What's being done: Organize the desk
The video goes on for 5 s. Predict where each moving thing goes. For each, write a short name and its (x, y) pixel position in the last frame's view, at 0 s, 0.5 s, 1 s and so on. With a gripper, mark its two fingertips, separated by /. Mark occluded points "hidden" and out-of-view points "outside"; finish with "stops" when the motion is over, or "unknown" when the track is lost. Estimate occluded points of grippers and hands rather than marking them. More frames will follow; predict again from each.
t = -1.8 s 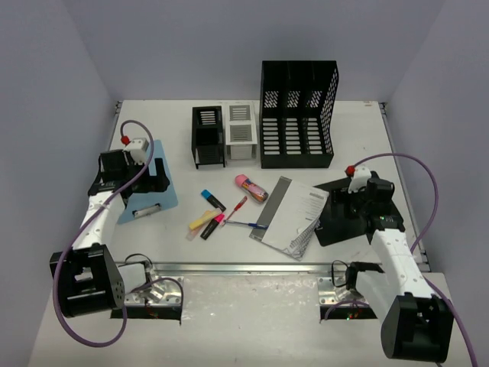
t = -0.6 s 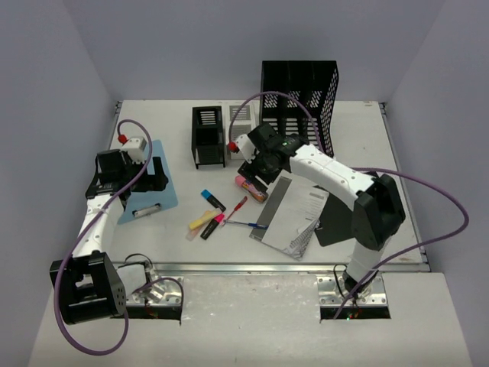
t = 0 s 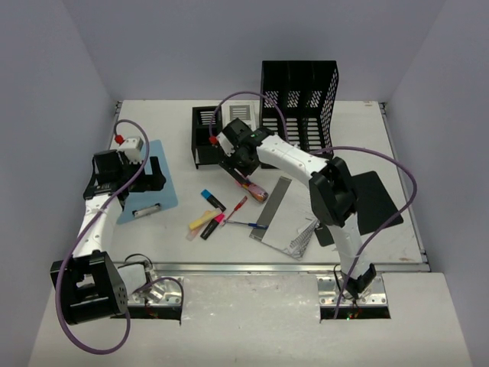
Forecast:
pink-capped tube case: (251, 188) (251, 190) (253, 198) (253, 205) (250, 201) (246, 143) (245, 101) (241, 97) hidden hidden (241, 115)
red pen: (235, 211) (235, 211) (234, 214) (229, 219) stops
robot's right gripper: (240, 182)/(251, 170) (237, 190)/(247, 179) (239, 193)/(245, 186) (242, 211)/(247, 199) (242, 209)/(245, 201) (225, 144)/(233, 135) (240, 84)/(251, 80) (234, 89)/(244, 87) (234, 93)/(244, 91) (232, 101)/(244, 99) (223, 103)/(241, 90)

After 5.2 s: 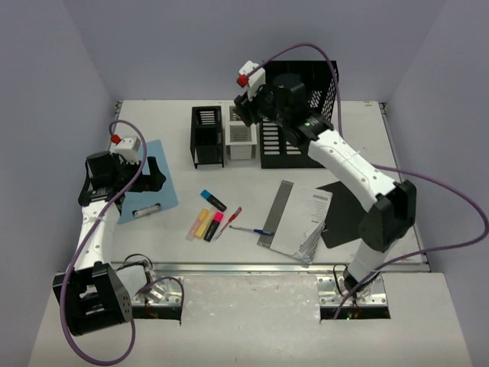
blue pen: (251, 230) (251, 230) (251, 230) (248, 231) (254, 209) (266, 201) hidden hidden hidden (214, 126) (202, 105)
robot's left gripper: (140, 176)/(164, 178) (141, 176)/(165, 179) (141, 176)/(165, 179) (142, 170)/(166, 178) (179, 162)/(185, 188) (256, 174)/(251, 193) (279, 221)/(268, 233) (278, 223)/(276, 224) (268, 224)/(267, 225) (223, 119)/(223, 120) (205, 77)/(206, 78)
robot's right gripper: (233, 110)/(243, 98) (254, 221)/(255, 216) (252, 234)/(254, 228) (250, 233)/(250, 233) (255, 207)/(255, 207) (262, 203)/(262, 203) (268, 212)/(268, 212) (264, 212)/(264, 212) (257, 191)/(272, 201) (298, 151)/(318, 153) (298, 163)/(317, 164)

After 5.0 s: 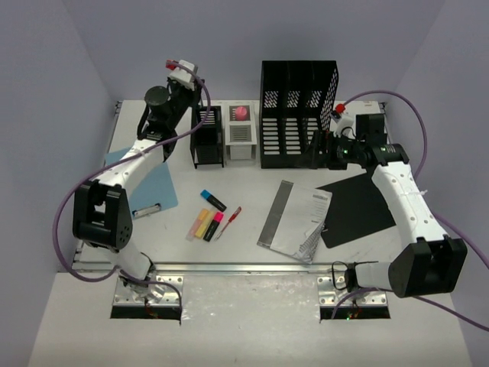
blue pen: (201, 103) hidden hidden (199, 120) (199, 120) (199, 120) (199, 120) (199, 120) hidden hidden hidden
red pen: (228, 222) (228, 222) (228, 222) (228, 222) (228, 222) (228, 222) (229, 223) (228, 207) (215, 136) hidden hidden
robot's left gripper: (203, 78)/(204, 78) (211, 89)/(212, 89) (206, 92)/(218, 98) (226, 97)/(234, 105) (236, 195)/(242, 202) (233, 212)/(239, 219) (234, 216)/(238, 220) (240, 218)/(240, 219) (223, 125)/(224, 125) (204, 91)/(205, 92) (203, 85)/(203, 85)
robot's right gripper: (297, 163)/(316, 164) (295, 166)/(313, 166) (294, 167)/(312, 168) (295, 175)/(313, 175) (297, 177)/(316, 177) (298, 178)/(317, 179) (298, 181)/(317, 181) (298, 182)/(318, 183) stops

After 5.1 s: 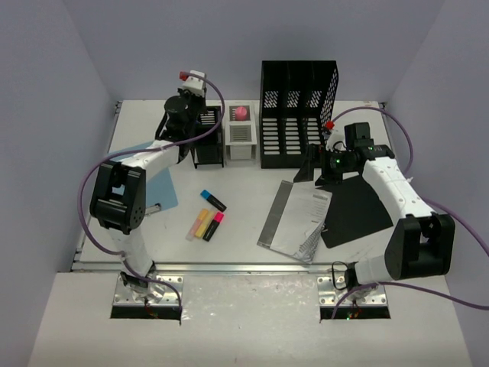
orange highlighter: (197, 224) (197, 224) (197, 224) (197, 224) (197, 224) (196, 224) (197, 190) (202, 136) (206, 122) (207, 128) (210, 142)
robot's left gripper: (204, 86)/(204, 86) (205, 97)/(213, 100) (194, 85)/(198, 86) (190, 195)/(196, 199) (196, 217)/(202, 221) (199, 214)/(204, 217) (204, 201)/(208, 203) (204, 121)/(208, 124) (204, 104)/(208, 106) (206, 114)/(210, 116) (198, 116)/(210, 122)

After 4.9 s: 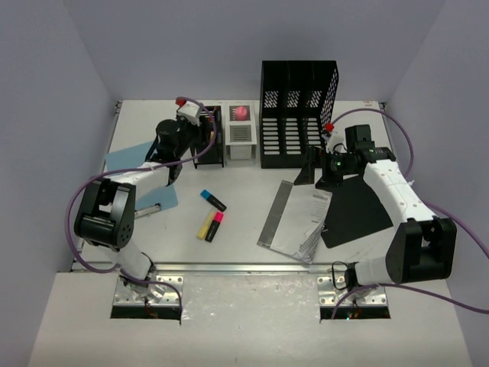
yellow highlighter: (206, 225) (206, 225) (206, 225) (206, 225) (206, 225) (207, 225) (210, 225) hidden (235, 216) stops
black highlighter with pink cap: (214, 227) (214, 227) (214, 227) (214, 227) (215, 227) (217, 227) (228, 222) (243, 211) (244, 210) hidden hidden
robot's left gripper: (202, 118)/(211, 122) (199, 120)/(204, 136) (204, 206)/(196, 218) (201, 235)/(191, 245) (203, 233)/(197, 238) (199, 234)/(196, 237) (218, 232)/(215, 235) (235, 222)/(232, 225) (246, 209)/(242, 213) (242, 217)/(239, 222) (245, 220)/(241, 225)
robot's right gripper: (295, 183)/(314, 185) (296, 183)/(314, 185) (295, 185)/(314, 188) (295, 189)/(313, 192) stops

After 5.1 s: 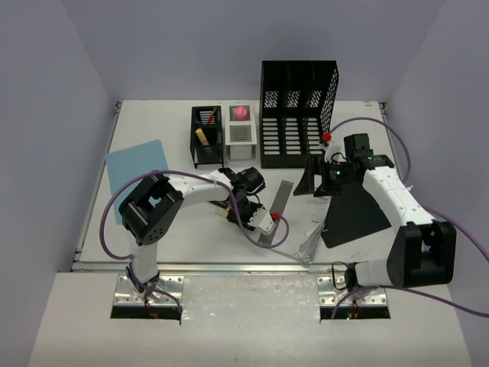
yellow highlighter: (233, 217) (228, 214) (237, 184) (208, 132) (214, 125) (212, 130) hidden (204, 144) stops
robot's left gripper: (247, 221)/(243, 226) (244, 226)/(241, 230) (261, 191)/(260, 196) (212, 111)/(215, 115) (217, 106)/(220, 108) (215, 108)/(218, 111) (208, 114)/(219, 122) (147, 93)/(173, 103) (146, 137)/(173, 145) (149, 146)/(175, 153) (152, 150)/(177, 157)
robot's right gripper: (295, 193)/(312, 195) (295, 193)/(313, 195) (296, 194)/(313, 195) (295, 192)/(313, 194) (295, 191)/(313, 193) (296, 190)/(313, 190) (285, 190)/(304, 181) (256, 186)/(268, 172) (238, 208)/(247, 192) (236, 212)/(243, 198) (234, 209)/(235, 208)

